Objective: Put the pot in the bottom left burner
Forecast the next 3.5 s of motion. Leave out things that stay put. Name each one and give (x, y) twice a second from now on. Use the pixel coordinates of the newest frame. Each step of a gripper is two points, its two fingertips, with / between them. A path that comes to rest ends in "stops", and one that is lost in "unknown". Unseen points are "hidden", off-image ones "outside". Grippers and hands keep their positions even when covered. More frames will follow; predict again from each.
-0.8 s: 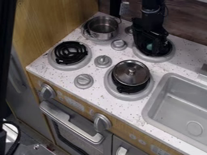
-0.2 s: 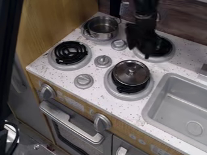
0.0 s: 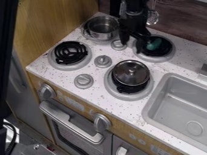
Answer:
silver metal pot: (102, 28) (102, 28) (102, 28) (102, 29) (100, 30) (94, 34) (82, 44) (68, 53)
black robot gripper: (124, 45)/(138, 53) (108, 34)/(122, 43) (103, 30)/(116, 38) (107, 32)/(114, 37) (108, 33)/(111, 36) (103, 35)/(107, 37) (91, 44)/(95, 46) (79, 54)/(83, 57)

